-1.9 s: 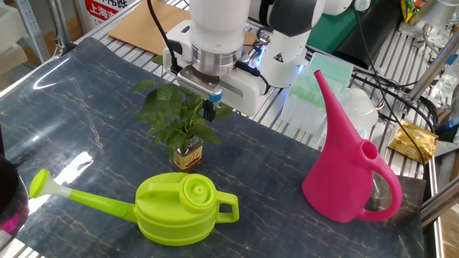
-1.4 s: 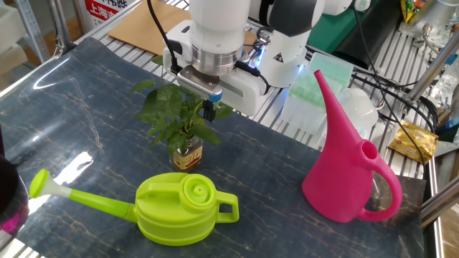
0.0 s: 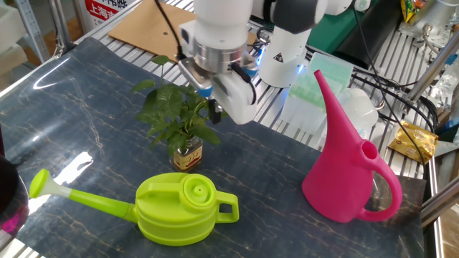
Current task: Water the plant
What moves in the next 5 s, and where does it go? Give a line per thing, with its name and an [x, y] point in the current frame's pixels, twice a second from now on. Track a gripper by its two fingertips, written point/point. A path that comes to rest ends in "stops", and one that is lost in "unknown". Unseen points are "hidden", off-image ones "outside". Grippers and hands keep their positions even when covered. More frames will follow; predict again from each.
gripper: [215, 121]/[215, 121] [231, 126]/[231, 126] [242, 132]/[242, 132] [243, 134]/[243, 134] [243, 134]/[243, 134] [244, 134]/[244, 134] [244, 142]/[244, 142] [244, 159]/[244, 159] [244, 167]/[244, 167] [243, 184]/[243, 184] [236, 191]/[236, 191]

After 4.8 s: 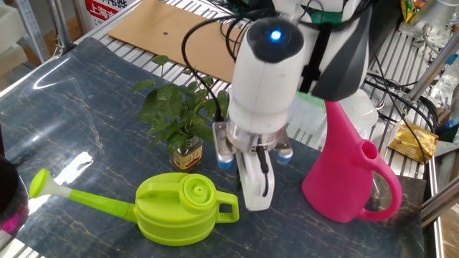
gripper: [242, 185]/[242, 185] [233, 193]/[233, 193] [230, 195]/[230, 195] [227, 197]/[227, 197] [224, 197]/[224, 197] [223, 197]/[223, 197] [223, 197]/[223, 197] [223, 197]/[223, 197] [222, 181]/[224, 216] [220, 184]/[221, 219] [219, 186]/[220, 220]

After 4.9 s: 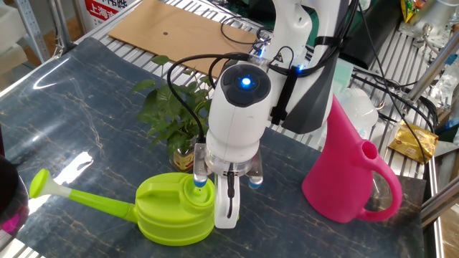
green watering can: [162, 206] [162, 206] [162, 206] [162, 206] [162, 206] [160, 208] [159, 208] [162, 208] [168, 204] [174, 199] [180, 194]
gripper: [219, 186]/[220, 220] [219, 187]/[219, 221] [218, 189]/[218, 223] [218, 189]/[218, 223] [218, 189]/[218, 223] [218, 189]/[218, 223] [218, 189]/[218, 223] [218, 201]/[218, 208] [225, 196]/[225, 203] [233, 191]/[233, 198] [238, 187]/[238, 195]

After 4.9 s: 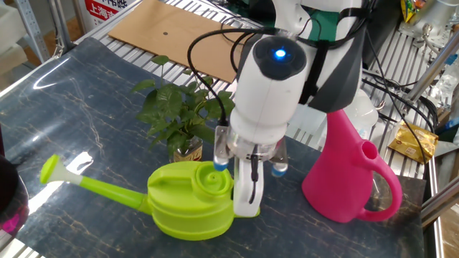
green watering can: [177, 196] [193, 185] [206, 176] [211, 174] [212, 175] [212, 175] [217, 175] [233, 170] [247, 161] [257, 153] [266, 145]
gripper: [236, 189]/[236, 196] [250, 180]/[250, 187] [268, 171]/[268, 179] [271, 170]/[271, 178] [271, 171]/[271, 178] [271, 171]/[271, 179] [278, 171]/[278, 179] [295, 167]/[294, 174] [301, 163]/[301, 171] [323, 150]/[322, 157] [326, 147]/[325, 155]

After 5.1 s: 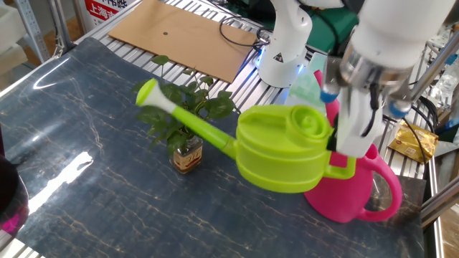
green watering can: [268, 142] [275, 135] [289, 122] [296, 119] [297, 118] [299, 116] [300, 114] [301, 113] [301, 116] [303, 115] [310, 108]
gripper: [330, 142]/[329, 150] [336, 136]/[335, 143] [355, 116]/[354, 123] [359, 112]/[358, 119] [360, 109]/[360, 116] [362, 105]/[361, 112] [362, 103]/[361, 110] [362, 103]/[362, 109] [362, 103]/[362, 110] [363, 104]/[362, 110] [372, 94]/[371, 101]

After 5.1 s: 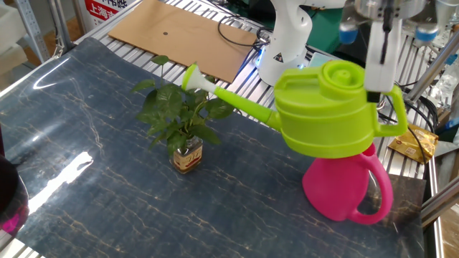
green watering can: [311, 106] [323, 95] [336, 90] [339, 89] [326, 88] [327, 86] [330, 85] [330, 86] [313, 95] [321, 91] [323, 82]
gripper: [374, 92]/[373, 99] [386, 79]/[385, 86] [401, 67]/[400, 74] [404, 63]/[404, 70] [398, 59]/[398, 66] [384, 61]/[384, 68] [387, 64]/[387, 71] [396, 53]/[397, 60] [378, 60]/[379, 66] [373, 65]/[373, 72] [391, 55]/[392, 62]

